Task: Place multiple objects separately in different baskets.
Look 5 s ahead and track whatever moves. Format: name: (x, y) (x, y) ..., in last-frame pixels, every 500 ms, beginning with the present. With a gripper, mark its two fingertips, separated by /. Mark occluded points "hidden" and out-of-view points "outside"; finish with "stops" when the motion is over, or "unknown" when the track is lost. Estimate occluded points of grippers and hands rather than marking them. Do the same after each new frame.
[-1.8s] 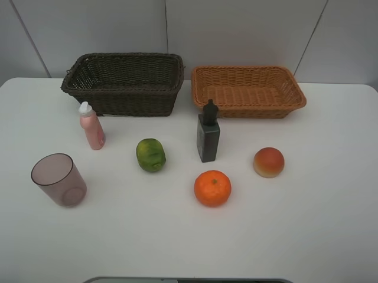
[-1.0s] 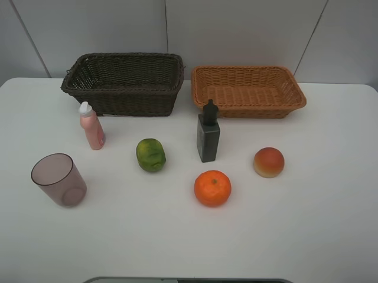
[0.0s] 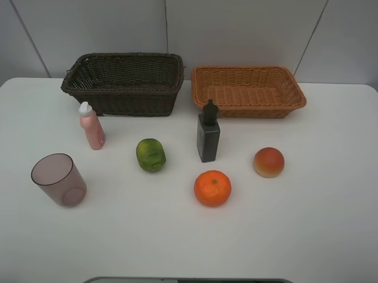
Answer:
red-yellow peach: (269, 162) (269, 162) (269, 162) (269, 162) (269, 162) (269, 162) (269, 162) (269, 162) (269, 163) (269, 162) (269, 134)
black robot gripper: outside outside (361, 132)/(372, 129) (291, 126)/(338, 123) (273, 138)/(318, 137) (255, 150)/(298, 151) (247, 160)/(289, 162) (248, 168)/(286, 169) (251, 170)/(283, 171) (253, 169)/(282, 170) (252, 140)/(282, 140)

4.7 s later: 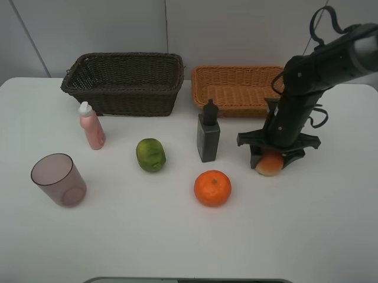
red-yellow peach: (269, 162) (268, 118) (267, 74) (259, 77) (256, 85) (255, 89) stops
black robot gripper: (253, 168)/(282, 169) (252, 125)/(281, 125) (252, 82)/(280, 81) (245, 82)/(271, 80) (243, 90)/(268, 88) (241, 92)/(270, 90) (232, 86)/(269, 83) (215, 80)/(256, 76) (194, 79)/(239, 73) (178, 90)/(226, 83) (185, 119)/(232, 111)

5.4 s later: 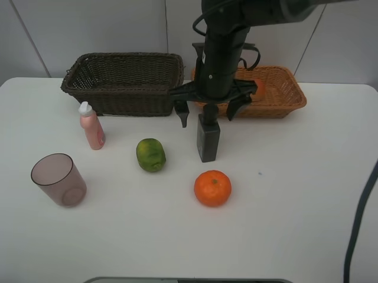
dark square bottle: (208, 134) (208, 134) (208, 134) (208, 136) (199, 99) (183, 60) (163, 47) (154, 63) (153, 78) (151, 82) (151, 82)
black robot gripper: (184, 127)/(230, 120) (193, 130)/(222, 126) (198, 133)/(217, 130) (198, 134)/(218, 131) (188, 94)/(210, 90) (173, 54)/(195, 50) (154, 45)/(174, 42) (145, 64)/(163, 61) (142, 75)/(163, 72) (135, 70)/(172, 68) (144, 59)/(184, 55)

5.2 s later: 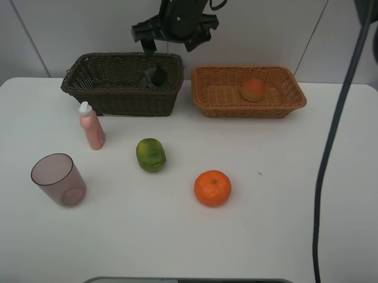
orange: (213, 188) (213, 188) (213, 188) (213, 188) (213, 188) (213, 188) (213, 188) (212, 188) (211, 189) (214, 178) (228, 144)
black robot gripper: (149, 56)/(189, 51) (184, 112)/(225, 99) (197, 152)/(241, 144) (198, 172)/(244, 169) (191, 180)/(238, 182) (188, 188)/(235, 192) (187, 191)/(232, 196) (187, 193)/(231, 198) (190, 194)/(230, 198) (193, 185)/(232, 187) (207, 152)/(247, 150)

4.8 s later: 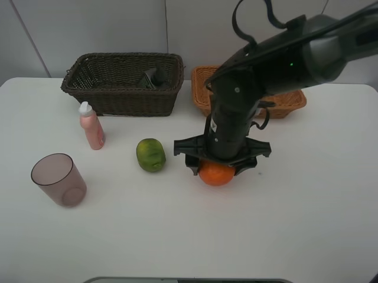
orange: (217, 168) (240, 120) (235, 108) (231, 96) (226, 84) (224, 85) (222, 86) stops
black robot gripper: (196, 175)/(235, 175) (218, 129)/(258, 124) (217, 114)/(252, 112) (215, 100)/(246, 99) (214, 85)/(240, 87) (215, 81)/(245, 81) (216, 77)/(250, 76) (205, 88)/(242, 80) (179, 118)/(215, 96) (148, 138)/(188, 114) (136, 149)/(176, 128)

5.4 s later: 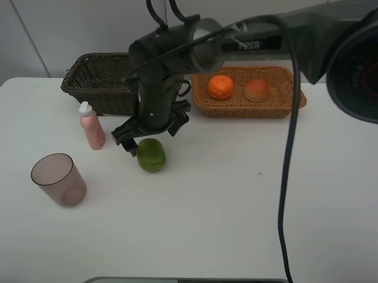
green fruit: (151, 155) (151, 155) (152, 155) (153, 155) (154, 154) (160, 142) (188, 107) (227, 81) (241, 79) (243, 85) (244, 92)
black robot gripper: (133, 156)/(172, 136) (135, 163)/(172, 143) (136, 164)/(170, 145) (138, 164)/(168, 146) (139, 164)/(167, 147) (144, 151)/(173, 136) (171, 114)/(203, 101) (211, 86)/(242, 77) (227, 82)/(256, 77) (226, 84)/(255, 81) (224, 85)/(254, 83)

